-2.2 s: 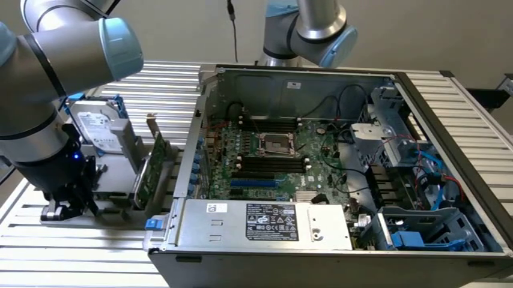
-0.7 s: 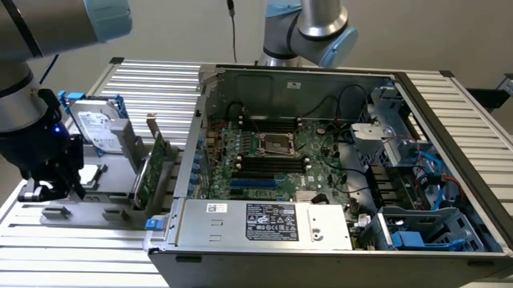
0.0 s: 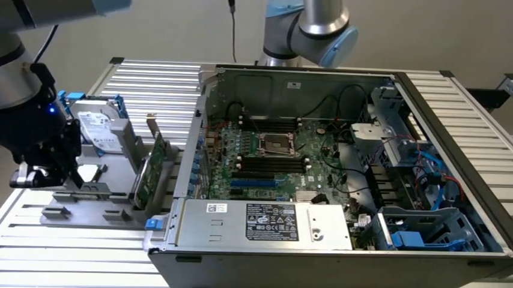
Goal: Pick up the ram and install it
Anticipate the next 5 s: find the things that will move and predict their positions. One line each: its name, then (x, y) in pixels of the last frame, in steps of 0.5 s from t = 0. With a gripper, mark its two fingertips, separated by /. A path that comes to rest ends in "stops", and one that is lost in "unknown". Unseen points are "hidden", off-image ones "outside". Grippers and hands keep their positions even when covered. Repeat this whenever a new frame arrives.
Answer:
green RAM stick: (68, 186) (73, 177) (79, 167) (86, 158) (94, 148) (101, 138) (110, 129) (119, 121) (134, 117) (151, 115) (167, 112)
gripper: (74, 186)/(73, 188) (79, 177)/(78, 178) (87, 167)/(86, 169) (95, 157)/(94, 159) (104, 147)/(104, 149) (114, 136)/(113, 138) (124, 126)/(123, 127) (134, 117)/(133, 119) (150, 115)/(150, 117) (167, 113)/(167, 114) (183, 110)/(182, 111)

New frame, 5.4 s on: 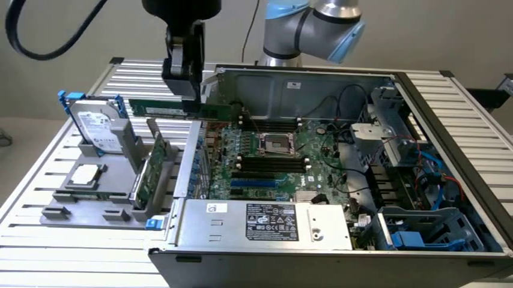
green RAM stick: (180, 110) (196, 108) (212, 105) (228, 103) (240, 102) (253, 101) (266, 100) (271, 100) (275, 100) (278, 100) (281, 100)
gripper: (195, 107)/(194, 109) (209, 105)/(209, 106) (225, 102)/(225, 104) (241, 100)/(241, 101) (257, 98)/(258, 100) (273, 97)/(273, 98) (279, 97)/(280, 98) (282, 97)/(282, 99) (285, 98)/(285, 99) (287, 98)/(288, 99) (290, 97)/(290, 98)

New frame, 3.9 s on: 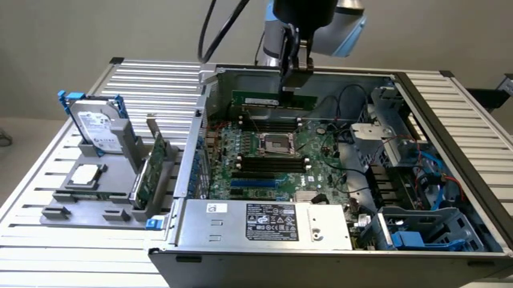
green RAM stick: (274, 100) (277, 100) (280, 100) (281, 101) (282, 103) (283, 105) (284, 106) (284, 107) (284, 107) (283, 109) (283, 113)
gripper: (284, 98)/(285, 99) (287, 98)/(287, 99) (289, 97)/(289, 98) (292, 98)/(292, 99) (291, 100)/(292, 101) (291, 103)/(291, 104) (292, 105)/(292, 106) stops

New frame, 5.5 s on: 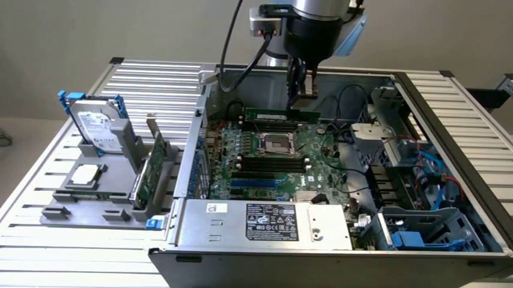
green RAM stick: (282, 116) (282, 123) (282, 130) (281, 135) (279, 139) (278, 143) (277, 147) (276, 150) (275, 153) stops
gripper: (291, 114)/(291, 115) (291, 121)/(291, 122) (291, 128)/(291, 129) (290, 133)/(290, 135) (289, 138)/(289, 139) (286, 141)/(286, 142) (285, 144)/(285, 145) (284, 147)/(284, 149) (283, 150)/(284, 151) stops

